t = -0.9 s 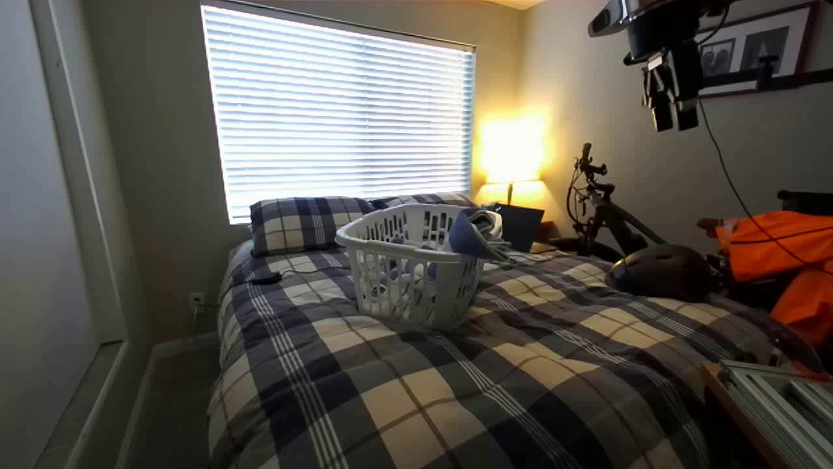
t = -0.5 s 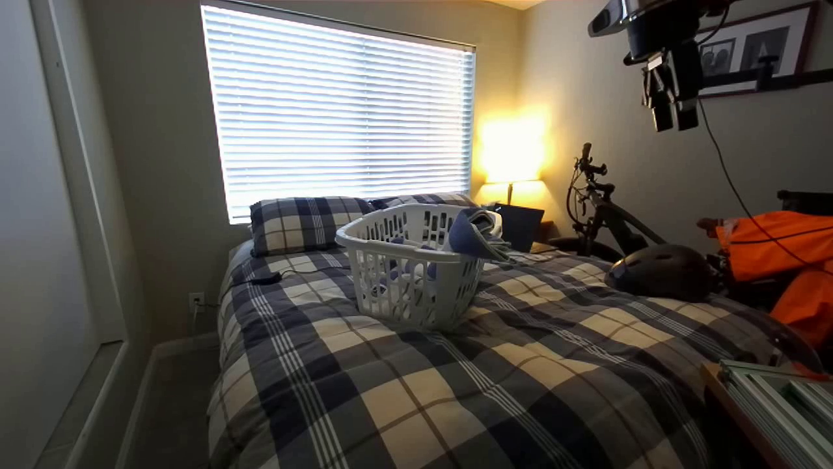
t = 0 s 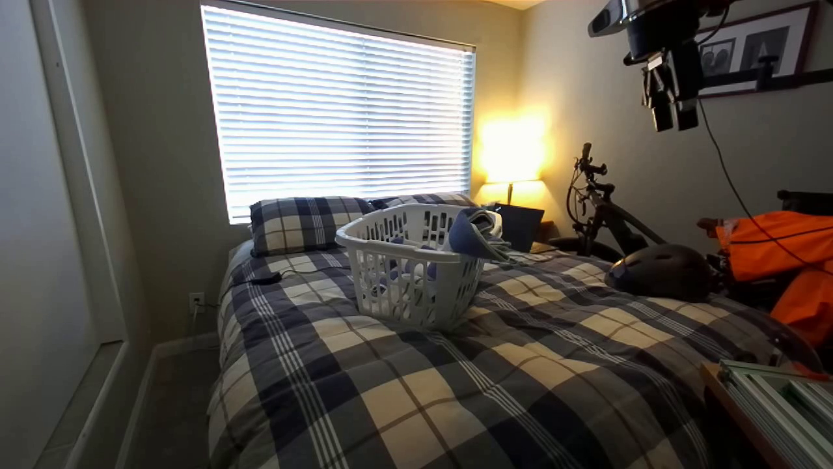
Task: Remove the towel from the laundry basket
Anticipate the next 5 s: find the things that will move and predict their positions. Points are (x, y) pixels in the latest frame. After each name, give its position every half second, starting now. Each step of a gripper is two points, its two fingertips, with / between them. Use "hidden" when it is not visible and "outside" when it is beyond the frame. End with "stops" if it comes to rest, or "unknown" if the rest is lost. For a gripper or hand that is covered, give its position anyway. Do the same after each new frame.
blue and white striped towel: (442, 255) (442, 255) (442, 255) (442, 255) (442, 255) (442, 255) (442, 257) (442, 256) (442, 251) (456, 225) (476, 194)
gripper: (665, 130)/(685, 130) (591, 139)/(601, 142) (507, 166)/(497, 165) (493, 176)/(472, 173) (490, 195)/(464, 189) (484, 199)/(456, 191) (477, 234)/(447, 228) (462, 240)/(449, 237) (456, 214)/(453, 213) (474, 164)/(470, 163) (500, 108)/(497, 106)

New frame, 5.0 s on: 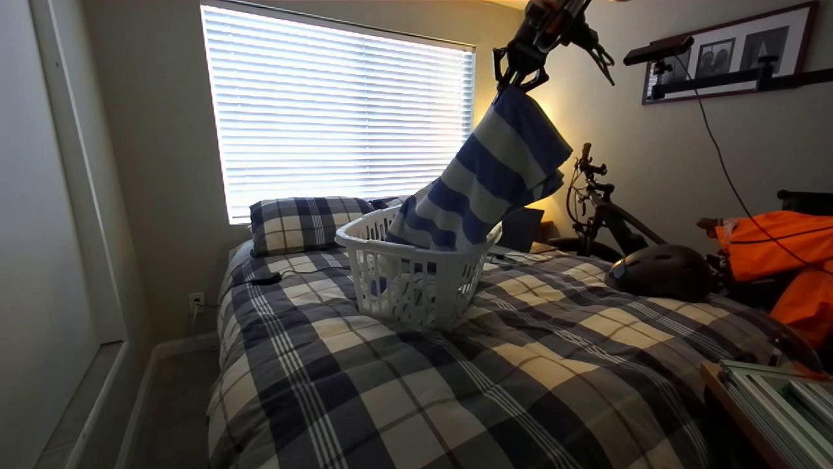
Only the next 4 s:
blue and white striped towel: (476, 194) (489, 187) (502, 180) (522, 163) (541, 145) (560, 148) (573, 228) (576, 283) (575, 284)
gripper: (500, 108)/(497, 106) (504, 108)/(500, 106) (535, 88)/(531, 86) (609, 6)/(605, 3) outside (596, 1)/outside (601, 110)/(593, 109) (618, 125)/(588, 130) (625, 108)/(586, 120)

